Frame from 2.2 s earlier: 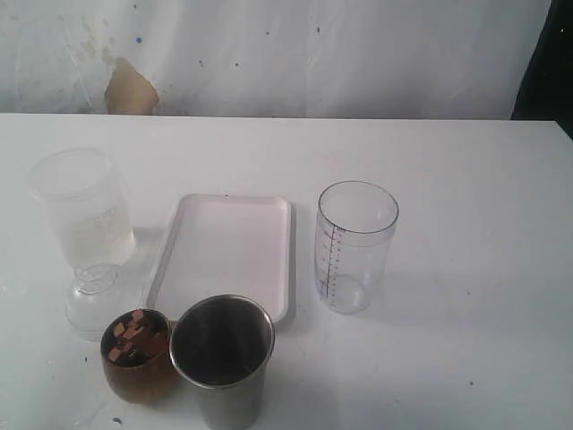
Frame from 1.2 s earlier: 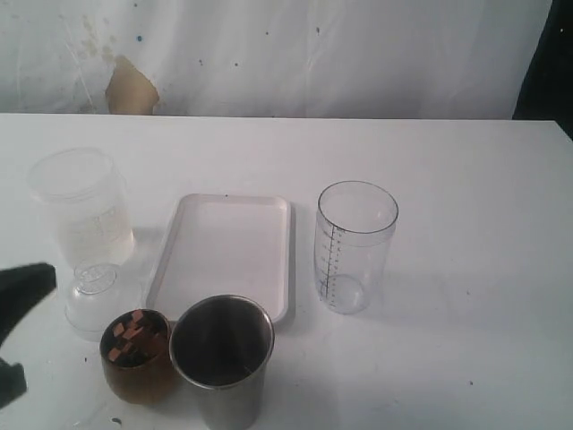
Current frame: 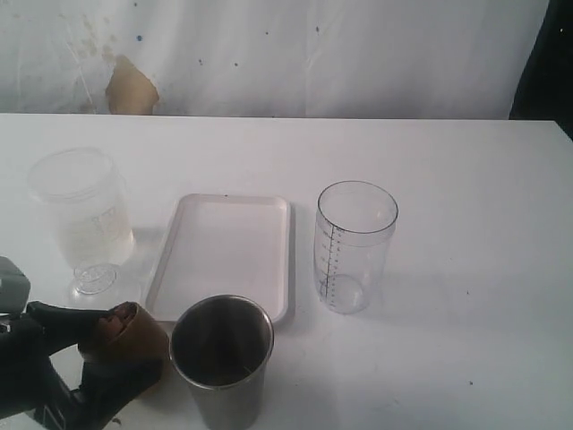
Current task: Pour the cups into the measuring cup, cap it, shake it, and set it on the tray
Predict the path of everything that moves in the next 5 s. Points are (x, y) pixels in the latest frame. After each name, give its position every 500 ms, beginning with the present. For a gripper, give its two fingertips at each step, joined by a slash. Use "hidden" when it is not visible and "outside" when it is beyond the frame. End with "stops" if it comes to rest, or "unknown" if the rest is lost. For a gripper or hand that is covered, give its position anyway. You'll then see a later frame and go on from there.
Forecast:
brown wooden cup: (126, 346) (143, 364) (146, 368) (146, 368) (146, 366) (141, 357) (150, 286) (158, 215) (166, 162) (172, 135) (227, 138)
brown and gold pieces: (116, 326) (141, 344) (148, 349) (149, 349) (149, 348) (145, 340) (150, 270) (154, 200) (157, 159) hidden hidden
robot's left gripper: (110, 320)/(157, 365) (119, 307)/(162, 358) (114, 315)/(158, 372) (124, 320)/(165, 374) (139, 336)/(174, 402) (138, 334)/(173, 394) (140, 327)/(172, 378) (117, 234)/(166, 262) (180, 139)/(235, 165) (144, 93)/(205, 124) (223, 120)/(259, 177)

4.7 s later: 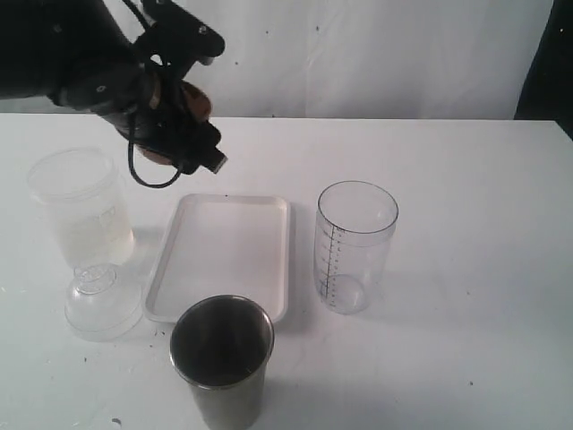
brown wooden cup: (175, 124) (261, 148) (278, 145) (294, 142) (307, 137) (316, 133) (324, 135) (333, 135) (329, 125) (326, 132) hidden
robot's left gripper: (152, 112)/(205, 152) (240, 129)/(272, 190) (279, 117)/(294, 184) (300, 102)/(297, 172) (314, 106)/(299, 174) (328, 101)/(299, 165) (347, 106)/(309, 165) (367, 100)/(319, 151) (358, 100)/(301, 145) (351, 102)/(303, 154) (227, 59)/(261, 130)

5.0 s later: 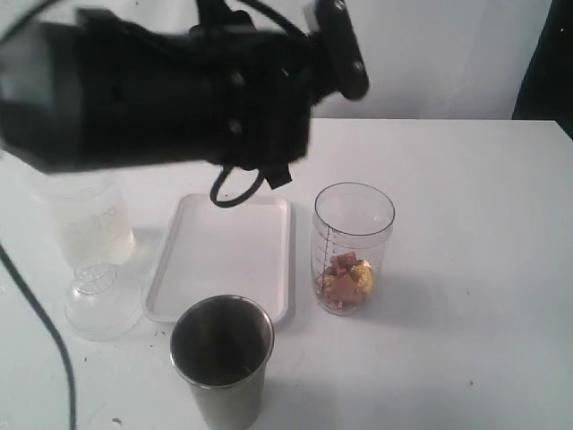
brown wooden cup: hidden (199, 105) (141, 167) (84, 229) (42, 279) (39, 290) (37, 298) stops
clear domed lid: (103, 303) (103, 303) (106, 297) (109, 292) (115, 284) (123, 281) stops
robot's left gripper: (227, 59)/(261, 130) (165, 99)/(225, 137) (58, 205)/(121, 229) outside/(57, 274) (23, 281)/(82, 291) (22, 294)/(82, 303) outside/(71, 283) outside outside outside outside

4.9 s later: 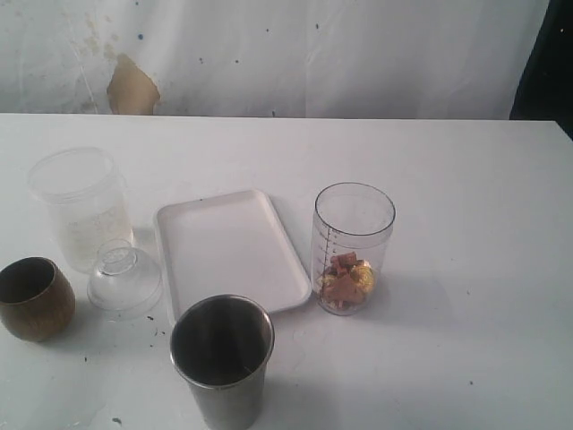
stainless steel cup: (222, 360) (222, 360) (222, 360) (222, 360) (222, 360) (220, 358) (215, 356) (214, 346) (211, 321) (244, 257) (338, 210)
robot's right gripper: outside outside (392, 324)/(393, 323) outside/(355, 385) outside/(303, 357) (226, 401)/(262, 314) (191, 405)/(235, 313) (171, 409)/(220, 324) (176, 389)/(214, 328) (183, 285)/(235, 234) (274, 186)/(342, 147)

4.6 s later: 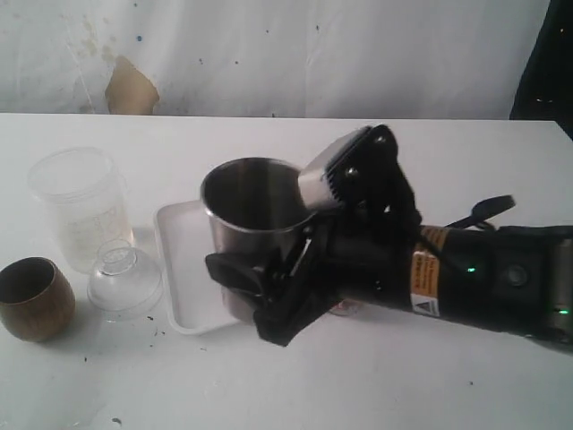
stainless steel cup: (257, 237) (358, 203) (458, 168) (466, 161) (472, 152) (467, 138) (463, 123) (459, 105) (460, 91) (460, 83) (454, 82)
robot's right gripper: (205, 264)/(261, 215) (292, 168)/(363, 131) (407, 181)/(478, 131) (424, 197)/(480, 139) (426, 190)/(471, 126) (420, 181)/(451, 109) (428, 159)/(450, 83) (434, 146)/(447, 68) (442, 126)/(444, 47) (443, 120)/(439, 41) (437, 120)/(435, 41)

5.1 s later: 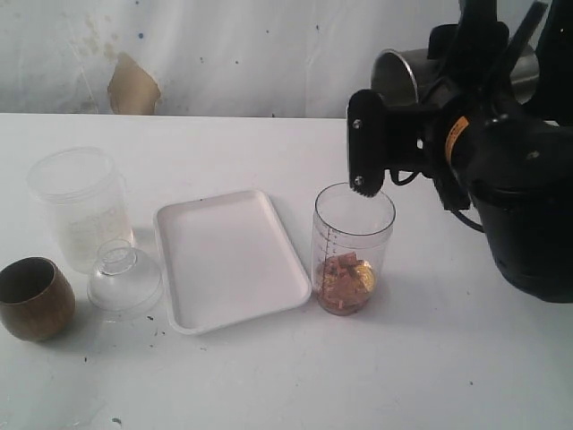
stainless steel cup: (453, 82) (470, 99) (475, 90) (447, 77) (387, 106) (348, 146) (327, 172) (323, 177) (322, 178) (327, 179) (331, 179)
robot's right gripper: (430, 122)/(435, 42) (408, 128)/(461, 68) (423, 107)/(485, 79) (402, 41)/(451, 47) (342, 124)/(379, 103) (305, 173)/(331, 149) (294, 191)/(319, 169) (293, 190)/(320, 166) (295, 175)/(329, 150) (329, 112)/(372, 109) (385, 119)/(385, 119)

